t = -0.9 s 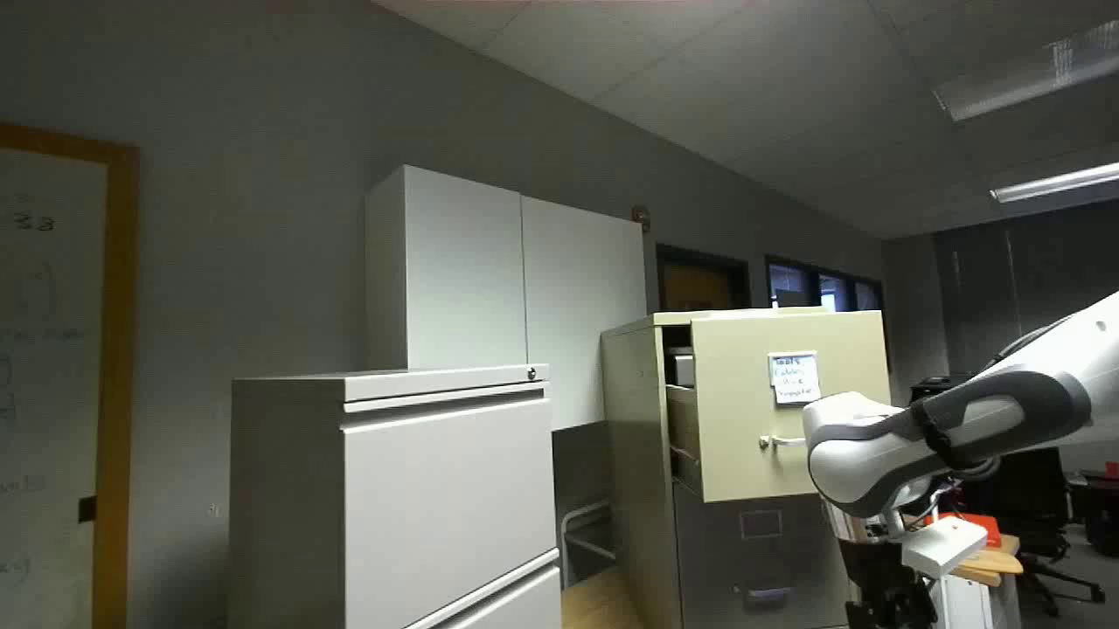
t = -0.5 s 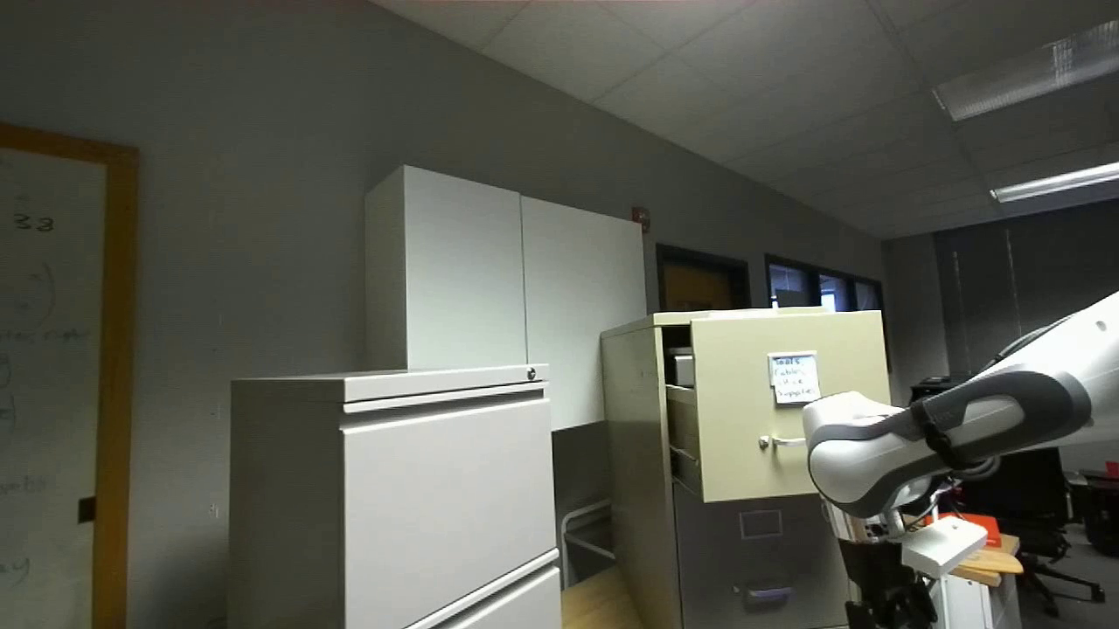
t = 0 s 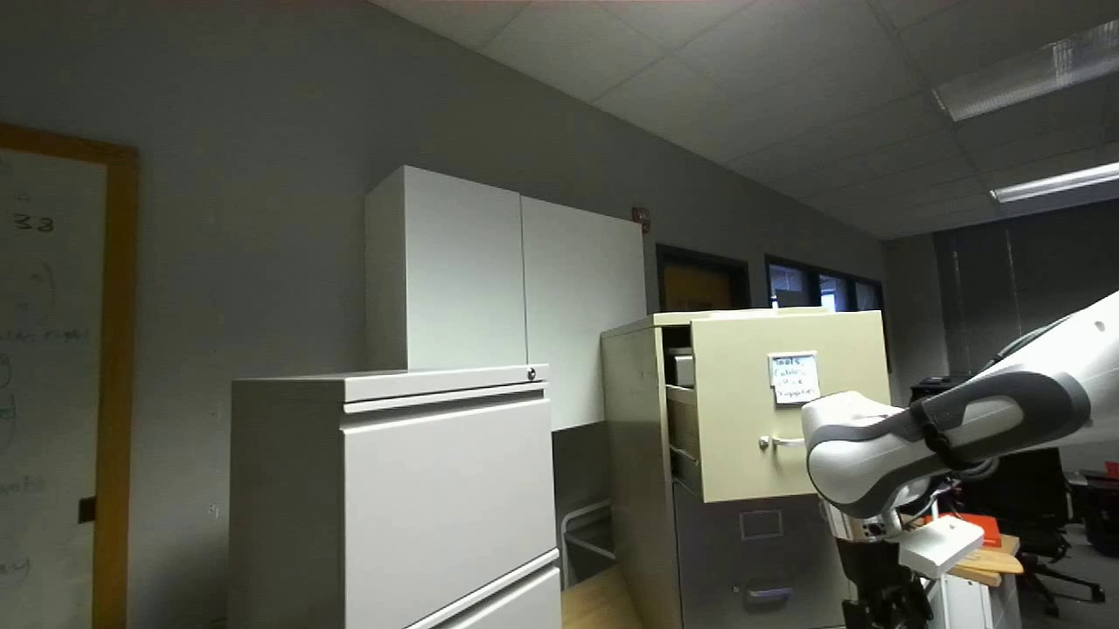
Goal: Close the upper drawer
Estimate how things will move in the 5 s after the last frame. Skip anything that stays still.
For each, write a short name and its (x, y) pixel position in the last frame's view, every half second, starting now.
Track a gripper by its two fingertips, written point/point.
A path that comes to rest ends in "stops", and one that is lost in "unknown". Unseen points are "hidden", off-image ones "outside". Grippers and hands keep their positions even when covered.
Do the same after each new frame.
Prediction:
gripper: outside outside (866, 592)/(831, 622) (807, 541)/(791, 551) (764, 476)/(764, 477) (752, 420)/(752, 420) (741, 424)/(740, 424) (732, 421)/(731, 421) (726, 419)/(725, 419) (721, 424)/(721, 424) (717, 428)/(717, 428)

